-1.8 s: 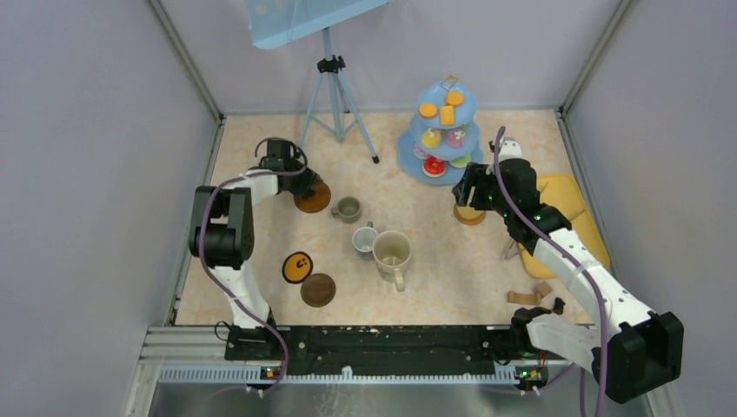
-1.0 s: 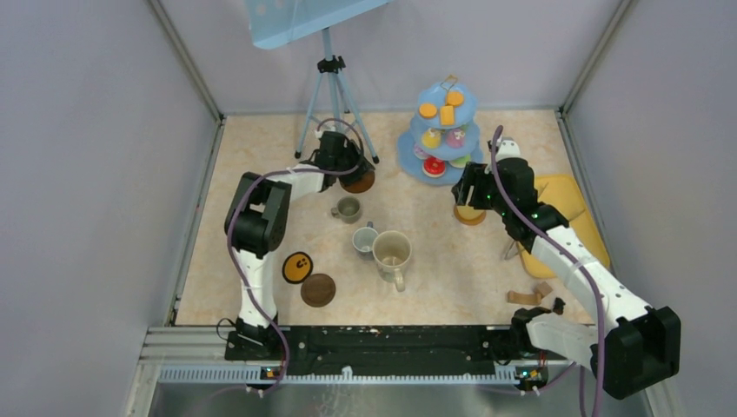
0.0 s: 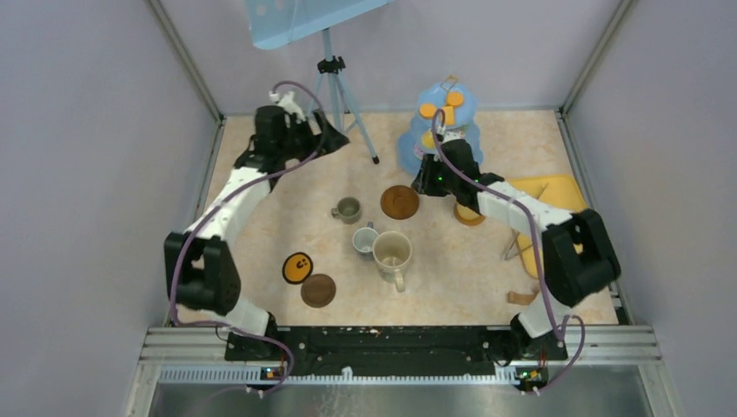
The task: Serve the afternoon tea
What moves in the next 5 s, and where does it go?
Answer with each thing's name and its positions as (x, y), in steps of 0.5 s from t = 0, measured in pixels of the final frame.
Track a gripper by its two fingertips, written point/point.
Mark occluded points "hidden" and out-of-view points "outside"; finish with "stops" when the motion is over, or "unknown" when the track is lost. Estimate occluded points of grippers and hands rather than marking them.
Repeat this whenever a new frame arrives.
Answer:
reddish-brown wooden coaster: (400, 202) (400, 202) (422, 208) (433, 212) hidden hidden hidden (433, 212) stops
large beige mug: (391, 255) (391, 255) (391, 255) (391, 255) (391, 255) (391, 249) (412, 223) (436, 194) stops
robot's left gripper: (328, 149)/(350, 141) (313, 177)/(337, 171) (319, 177)/(341, 171) (319, 176)/(342, 171) (316, 168)/(340, 165) (323, 175)/(347, 174) (322, 176)/(346, 175) (322, 176)/(347, 175) (324, 178)/(348, 177) (315, 203)/(340, 198) (320, 270)/(340, 263)
robot's right gripper: (412, 185)/(420, 186) (398, 200)/(400, 200) (425, 208)/(427, 208) (431, 206)/(439, 205) (397, 207)/(423, 205) (406, 245)/(409, 244) (439, 205)/(440, 205) (453, 189)/(454, 189) (451, 191)/(452, 191) (444, 182)/(455, 181) (446, 158)/(464, 157)

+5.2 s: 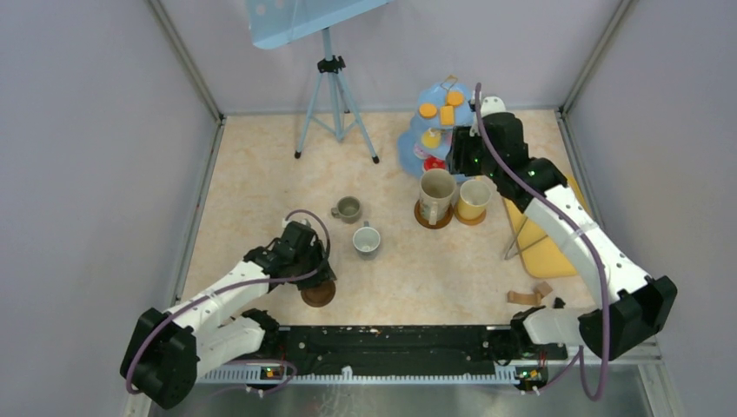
dark brown wooden coaster: (318, 289) (335, 296) (403, 286) (419, 278) (425, 275) (439, 270) (457, 263) (474, 257) (480, 258) stops
robot's left gripper: (320, 282)/(335, 277) (345, 293)/(362, 290) (414, 282)/(436, 290) (425, 258)/(450, 275) (353, 226)/(386, 242) (349, 224)/(381, 241) (341, 215)/(375, 230) (321, 203)/(356, 212) (301, 202)/(335, 202) (287, 224)/(317, 214) (308, 226)/(337, 219)
robot's right gripper: (448, 158)/(465, 156) (450, 173)/(467, 170) (473, 187)/(492, 187) (483, 212)/(509, 215) (429, 267)/(448, 262) (436, 272)/(444, 272) (468, 251)/(475, 254) (491, 253)/(498, 257) (494, 249)/(502, 254) (473, 224)/(494, 232) (378, 219)/(400, 218)

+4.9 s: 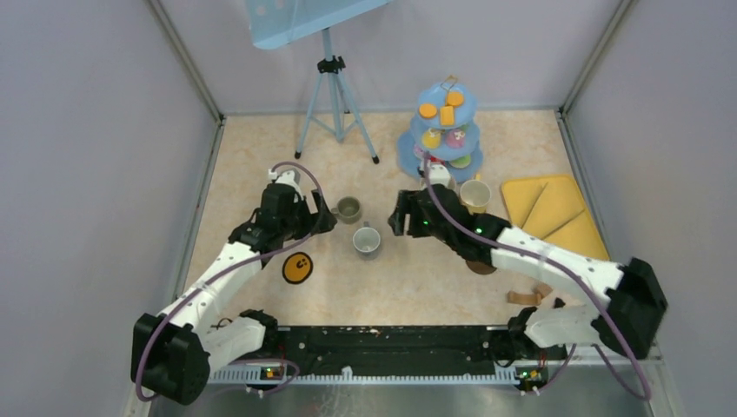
orange smiley coaster: (297, 267) (297, 267) (297, 267) (297, 267) (297, 267) (297, 267) (297, 267) (297, 267) (297, 267) (309, 278) (311, 280)
pale grey cup: (365, 241) (365, 241) (407, 237) (475, 233) (487, 243) (485, 248) stops
robot's left gripper: (306, 227)/(335, 219) (305, 219)/(334, 215) (302, 216)/(332, 212) (305, 216)/(335, 213) (305, 216)/(335, 214) (306, 216)/(336, 214) (307, 216)/(337, 214) (291, 223)/(320, 213) (271, 266)/(293, 245) (332, 260)/(348, 251) (315, 254)/(343, 241)
robot's right gripper: (391, 219)/(412, 218) (368, 243)/(380, 241) (401, 230)/(406, 229) (497, 235)/(502, 236) (493, 248)/(498, 249) (494, 252)/(499, 254) (492, 255)/(502, 259) (491, 221)/(517, 232) (471, 196)/(497, 200) (474, 195)/(499, 199) (429, 209)/(452, 203)

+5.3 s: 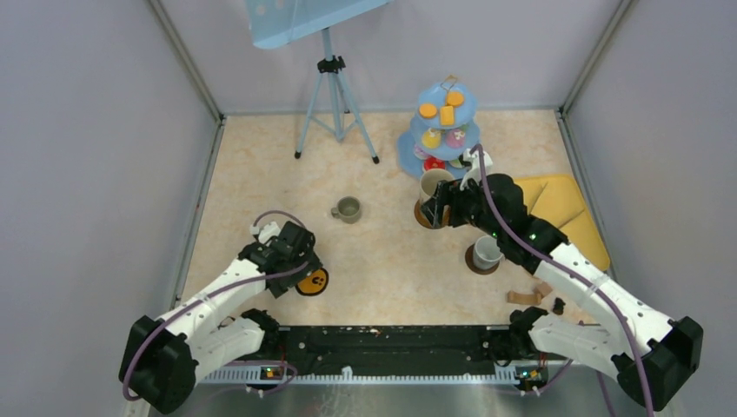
orange smiley coaster: (311, 280) (333, 271) (367, 267) (367, 267) (368, 267) (368, 267) hidden hidden (421, 255) hidden (435, 257)
robot's left gripper: (287, 287)/(315, 268) (315, 272)/(340, 257) (324, 241)/(354, 232) (255, 223)/(285, 207) (247, 224)/(279, 209) (246, 224)/(279, 210) (250, 222)/(283, 209) (260, 219)/(293, 207) (262, 219)/(295, 207) (270, 218)/(303, 208) (281, 217)/(314, 209)
robot's right gripper: (421, 205)/(444, 199) (425, 205)/(448, 199) (404, 222)/(427, 211) (352, 262)/(373, 244) (344, 274)/(362, 253) (346, 270)/(363, 250) (395, 262)/(414, 247) (394, 257)/(416, 245) (399, 244)/(415, 237) (416, 251)/(432, 244) (407, 240)/(429, 231)

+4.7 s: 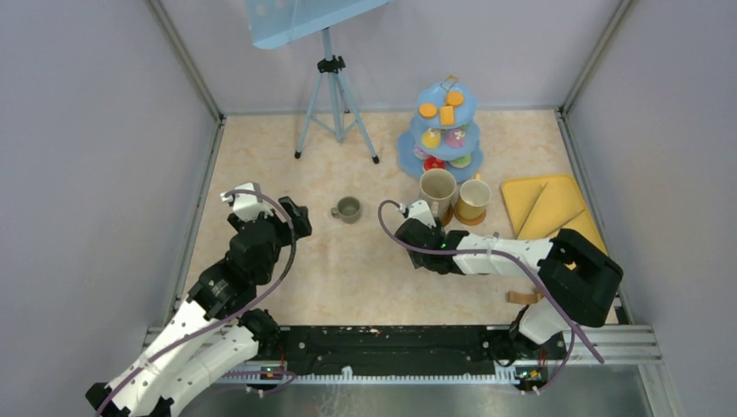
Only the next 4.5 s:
small olive cup: (348, 210) (348, 210) (348, 210) (350, 210) (386, 226) (430, 255) stops
robot's left gripper: (272, 218)/(305, 208) (278, 215)/(309, 203) (271, 212)/(301, 200) (269, 213)/(301, 201) (270, 212)/(301, 201) (282, 213)/(312, 203) (281, 213)/(311, 203) (281, 213)/(311, 203) (281, 214)/(311, 203) (272, 185)/(305, 175)
robot's right gripper: (420, 252)/(437, 245) (385, 209)/(413, 202) (352, 191)/(376, 194) (360, 211)/(368, 211) (393, 218)/(394, 217) (441, 250)/(442, 250) (448, 244)/(449, 244) (447, 248)/(448, 248) (443, 248)/(449, 246) (460, 188)/(489, 184)

